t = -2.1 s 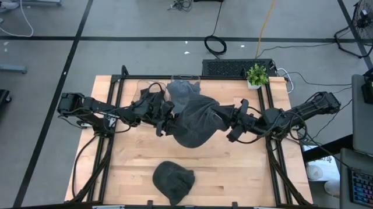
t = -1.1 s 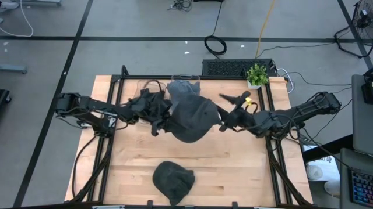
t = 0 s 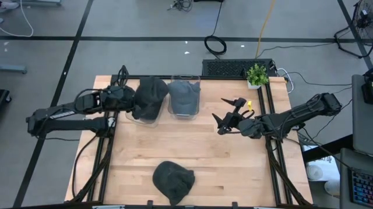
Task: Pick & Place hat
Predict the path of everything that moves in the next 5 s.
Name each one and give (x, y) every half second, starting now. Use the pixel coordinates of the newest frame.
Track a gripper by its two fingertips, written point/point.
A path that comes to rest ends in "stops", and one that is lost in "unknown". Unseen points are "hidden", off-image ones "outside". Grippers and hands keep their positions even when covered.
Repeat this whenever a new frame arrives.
black baseball cap: (152, 96) (152, 99) (152, 98) (152, 101) (153, 104) (156, 106) (155, 108) (156, 109) (156, 109) (152, 111) (149, 112)
clear plastic container: (147, 104) (152, 103) (153, 103) (153, 104) (154, 105) (156, 105) (155, 106) (154, 108) (154, 109) (150, 110) (147, 112)
robot's left gripper: (147, 104)/(147, 104) (149, 106)/(150, 106) (150, 103)/(150, 103) (151, 108)/(151, 108) (155, 111)/(155, 111) (158, 114)/(158, 115) (157, 115)/(161, 117) (160, 116)/(161, 118) (158, 119)/(161, 119) (153, 117)/(160, 118) (134, 116)/(145, 117)

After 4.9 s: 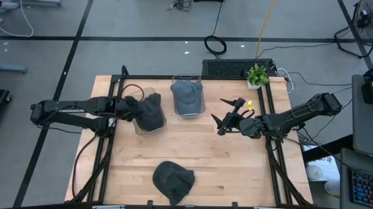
robot's left gripper: (136, 116)/(147, 116) (124, 118)/(136, 118) (140, 119)/(149, 123) (148, 118)/(155, 123) (149, 125)/(152, 129) (138, 115)/(138, 115) (138, 117)/(138, 117) (148, 110)/(148, 110) (151, 114)/(151, 114) (151, 108)/(151, 108) (162, 124)/(162, 126)

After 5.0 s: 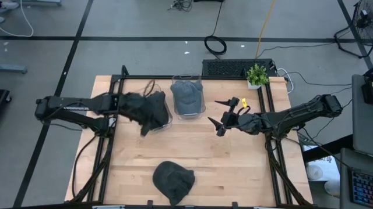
robot's left gripper: (162, 124)/(162, 126) (174, 162)/(172, 170) (168, 175)/(168, 181) (153, 167)/(156, 172) (153, 166)/(157, 168) (153, 167)/(157, 169) (154, 167)/(157, 169) (156, 171)/(159, 173) (156, 170)/(159, 172) (161, 176)/(164, 178) (164, 179)/(164, 180)

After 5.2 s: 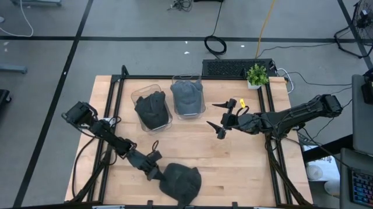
black baseball cap: (181, 183) (189, 155) (189, 137) (187, 130) (189, 129) (190, 128) (188, 125) (198, 138) (207, 150) (204, 154) (199, 155)
robot's left gripper: (166, 180)/(166, 180) (176, 165)/(176, 165) (169, 141)/(169, 141) (170, 137)/(170, 137) (171, 134)/(171, 134) (171, 134)/(171, 135) (170, 134)/(171, 135) (171, 133)/(172, 141) (178, 133)/(180, 138) (189, 146)/(188, 148) (189, 150)/(187, 153)
robot's right gripper: (207, 121)/(212, 105) (207, 120)/(213, 105) (208, 127)/(210, 113) (206, 133)/(203, 120) (205, 145)/(193, 133) (195, 139)/(195, 137) (197, 134)/(197, 134) (200, 137)/(200, 137) (212, 158)/(212, 158) (209, 158)/(209, 158) (204, 161)/(204, 161)

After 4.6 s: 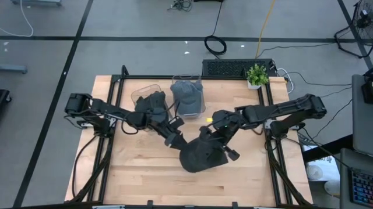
black baseball cap: (203, 154) (198, 155) (197, 151) (196, 147) (190, 139) (176, 123) (161, 107) (156, 103) (155, 106) stops
robot's left gripper: (190, 147)/(188, 150) (189, 151)/(187, 153) (189, 149)/(189, 149) (188, 149)/(188, 149) (188, 133)/(188, 133) (157, 99)/(157, 99) (148, 108)/(148, 108) (152, 113)/(152, 114) (151, 115)/(152, 117) (153, 116)/(154, 121) (153, 113)/(154, 117)
robot's right gripper: (207, 159)/(207, 159) (204, 161)/(204, 161) (202, 161)/(202, 160) (206, 157)/(199, 146) (217, 137)/(212, 120) (215, 129)/(213, 113) stops

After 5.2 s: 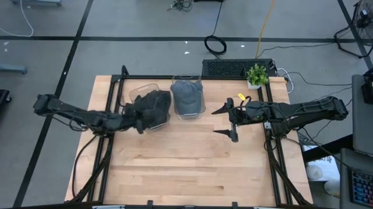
robot's left gripper: (152, 113)/(156, 118) (139, 101)/(145, 106) (165, 124)/(165, 124) (152, 115)/(152, 115) (152, 115)/(152, 115) (158, 115)/(158, 115) (152, 105)/(153, 105) (150, 117)/(150, 119) (147, 121)/(147, 122) stops
robot's right gripper: (213, 131)/(212, 115) (213, 131)/(212, 115) (213, 131)/(212, 115) (213, 131)/(212, 115) (213, 131)/(212, 115) (213, 131)/(212, 115) (215, 130)/(213, 114) (234, 117)/(237, 102) (241, 122)/(242, 108) (241, 132)/(239, 116) (234, 129)/(234, 114)

